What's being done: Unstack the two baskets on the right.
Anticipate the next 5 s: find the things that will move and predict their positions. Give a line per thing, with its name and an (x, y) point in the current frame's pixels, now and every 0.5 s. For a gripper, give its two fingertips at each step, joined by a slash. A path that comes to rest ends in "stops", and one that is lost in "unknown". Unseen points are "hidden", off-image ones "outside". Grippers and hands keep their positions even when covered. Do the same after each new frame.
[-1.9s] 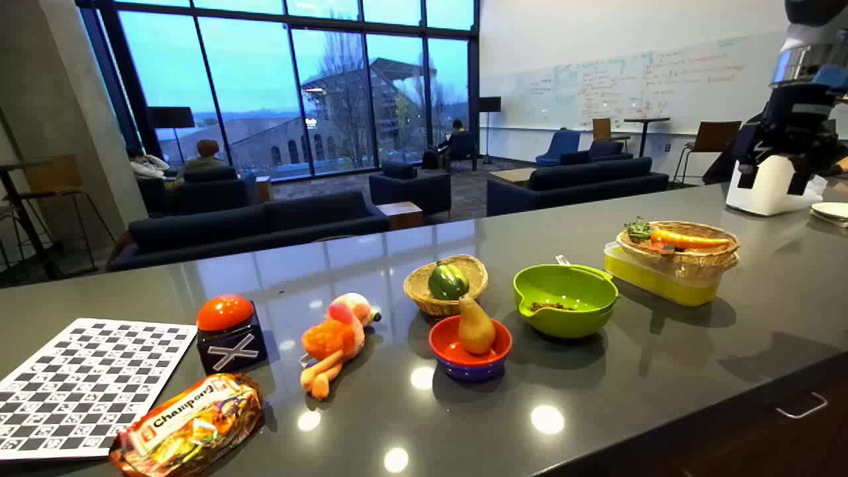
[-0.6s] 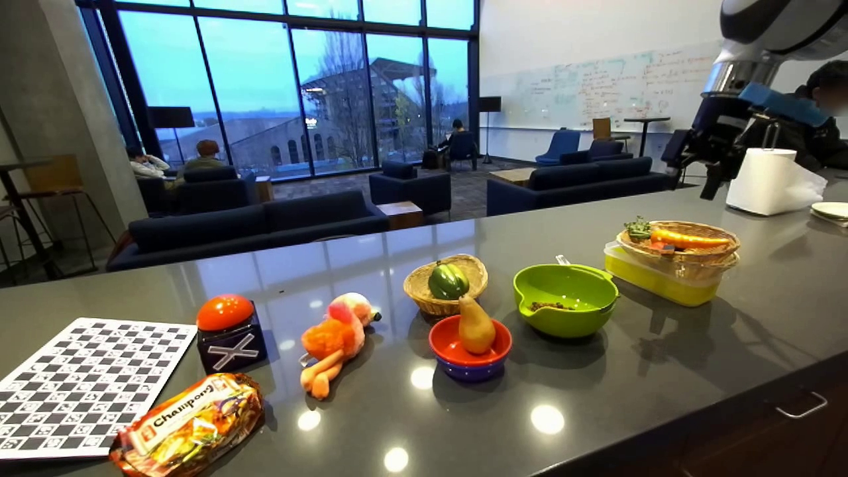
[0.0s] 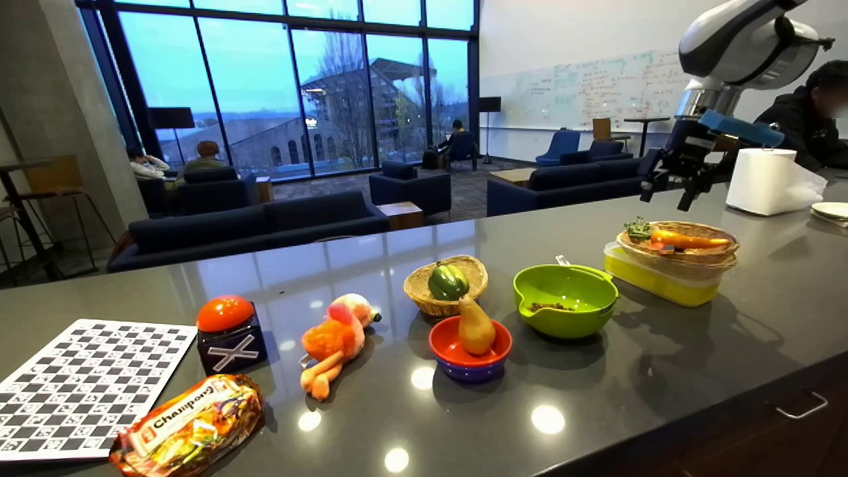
brown wicker basket with toy vegetables: (681, 246) (681, 246) (681, 246) (681, 246) (681, 246) (680, 246) (668, 246) (663, 245) (659, 243) (654, 233) (655, 223)
pale wicker basket: (676, 257) (676, 257) (676, 257) (676, 257) (676, 257) (675, 258) (664, 258) (659, 257) (656, 256) (651, 255) (646, 254)
yellow plastic container: (664, 274) (664, 274) (664, 274) (664, 274) (664, 274) (663, 275) (654, 275) (652, 274) (650, 273) stops
gripper: (680, 212)/(646, 204) (709, 203)/(668, 197) (730, 207)/(686, 204) (723, 223)/(680, 221) (722, 232)/(679, 230) (719, 238)/(681, 237) (704, 240)/(693, 240) (698, 239)/(694, 239) (693, 237)/(690, 236) (683, 233)/(680, 233) (689, 218)/(686, 217)

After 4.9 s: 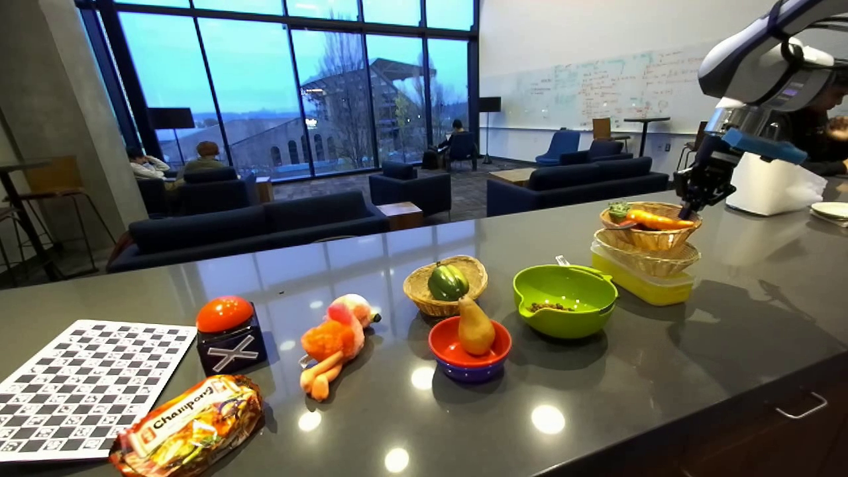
brown wicker basket with toy vegetables: (651, 227) (668, 213) (689, 204) (702, 203) (708, 207) (709, 209) (702, 213) (695, 216) (689, 221) (685, 227) (683, 231)
gripper: (686, 221)/(683, 220) (695, 211)/(693, 210) (734, 202)/(731, 200) (743, 205)/(740, 203) (745, 210)/(742, 208) (752, 213)/(749, 211) (733, 214)/(730, 211) (721, 223)/(719, 221) (724, 226)/(721, 224) (717, 232)/(714, 231) (709, 240)/(706, 238)

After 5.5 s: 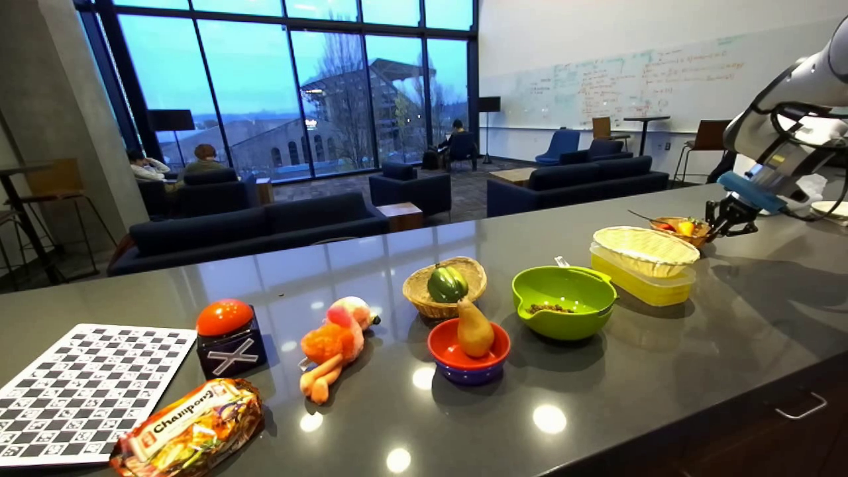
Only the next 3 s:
gripper: (707, 242)/(705, 241) (711, 245)/(700, 238) (722, 246)/(696, 228) (739, 223)/(704, 204) (746, 192)/(703, 174) (740, 186)/(689, 174) (728, 193)/(675, 189)

